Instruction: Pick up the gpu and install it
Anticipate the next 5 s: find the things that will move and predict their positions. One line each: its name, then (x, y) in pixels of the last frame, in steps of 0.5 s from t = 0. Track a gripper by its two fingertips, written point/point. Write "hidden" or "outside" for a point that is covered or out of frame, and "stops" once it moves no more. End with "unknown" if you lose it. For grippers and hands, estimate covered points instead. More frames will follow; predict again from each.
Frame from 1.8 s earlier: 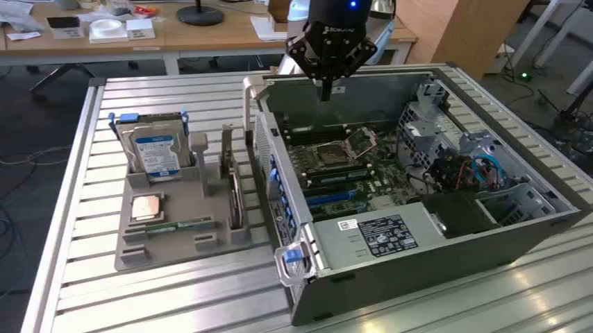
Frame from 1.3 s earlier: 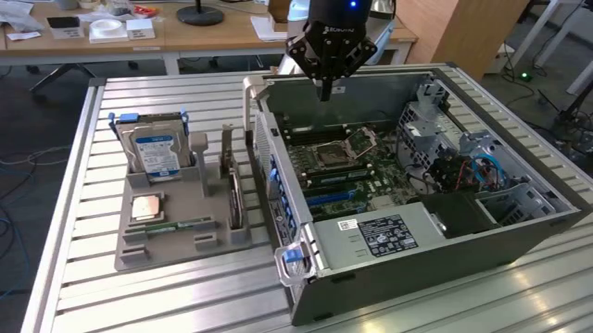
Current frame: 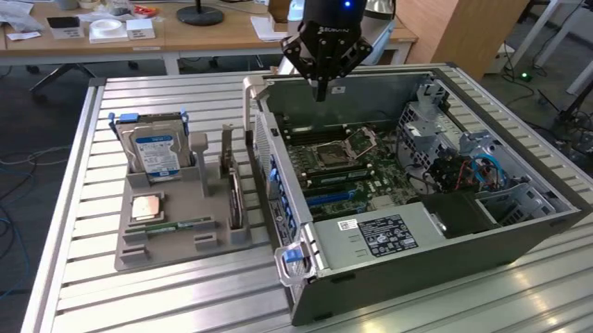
gripper: (319, 98)/(319, 98) (310, 99)/(310, 99) (298, 100)/(297, 100) (283, 101)/(283, 101) (269, 102)/(269, 102) (258, 103)/(258, 103) (247, 104)/(247, 104) (235, 106)/(235, 106) (231, 106)/(230, 106) stops

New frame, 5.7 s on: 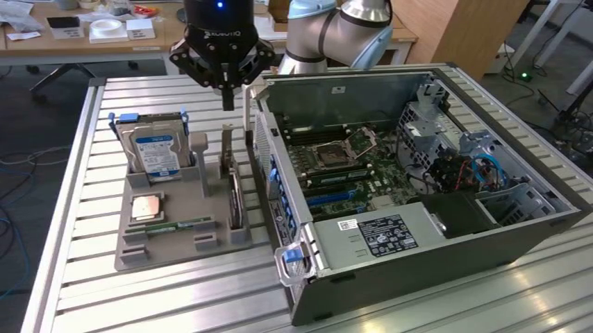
gripper: (228, 107)/(228, 107) (229, 112)/(229, 112) (230, 117)/(229, 117) (231, 123)/(230, 123) (230, 123)/(229, 123) (225, 124)/(224, 124) (223, 124)/(223, 124) (223, 124)/(223, 124) (223, 124)/(223, 124) (227, 124)/(219, 125) (234, 123)/(212, 125)

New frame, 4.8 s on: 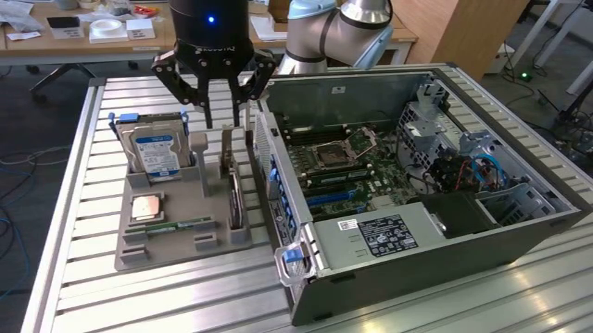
gripper: (231, 124)/(214, 125) (235, 124)/(211, 126) (235, 129)/(211, 131) (234, 134)/(211, 136) (234, 139)/(211, 141) (234, 144)/(211, 146) (234, 148)/(212, 150) (234, 153)/(212, 155) (235, 157)/(213, 159) (235, 161)/(213, 163) (235, 165)/(214, 167)

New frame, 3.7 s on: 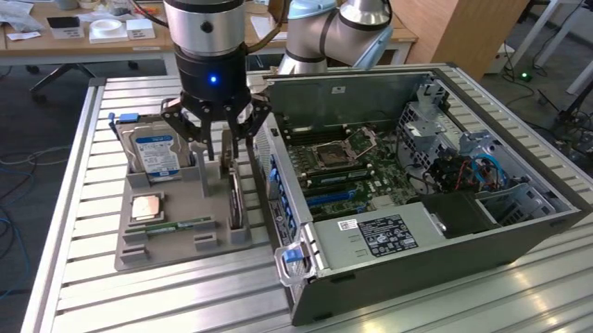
gripper: (234, 155)/(212, 157) (235, 159)/(213, 161) (235, 163)/(213, 165) (235, 167)/(214, 169) (235, 171)/(214, 173) (235, 175)/(215, 177) (235, 175)/(215, 177) (237, 176)/(217, 178) (238, 176)/(217, 178) (238, 178)/(218, 180) (238, 182)/(218, 184)

